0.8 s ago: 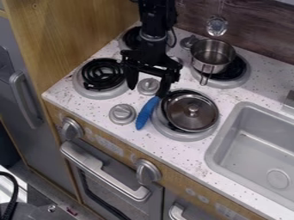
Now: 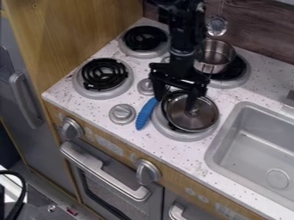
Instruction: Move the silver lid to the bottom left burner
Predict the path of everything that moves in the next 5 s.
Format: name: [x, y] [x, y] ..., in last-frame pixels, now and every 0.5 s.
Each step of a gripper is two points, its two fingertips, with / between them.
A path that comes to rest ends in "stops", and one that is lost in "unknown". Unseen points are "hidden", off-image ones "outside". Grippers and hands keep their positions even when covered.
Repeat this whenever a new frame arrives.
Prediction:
silver lid: [192, 112] [192, 112] [192, 112] [194, 112] [189, 120] [184, 122] [183, 123] [183, 123] [185, 123] [185, 117] [173, 92]
black gripper: [159, 101]/[188, 110] [166, 109]/[196, 117] [175, 111]/[204, 118] [189, 108]/[207, 112] [190, 113]/[196, 114] [183, 104]/[197, 107] [170, 106]/[196, 112] [164, 117]/[195, 126] [171, 127]/[196, 135] [177, 121]/[186, 123] [169, 94]/[176, 96]

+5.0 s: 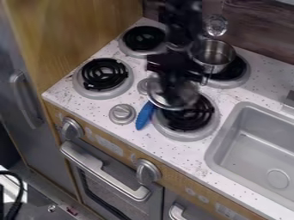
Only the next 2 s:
silver lid: [173, 92] [127, 81] [106, 78] [104, 76] [103, 73]
black gripper: [169, 94]/[176, 96] [122, 85]/[131, 85] [101, 83]/[111, 82] [99, 76]/[118, 77] [97, 70]/[125, 72]

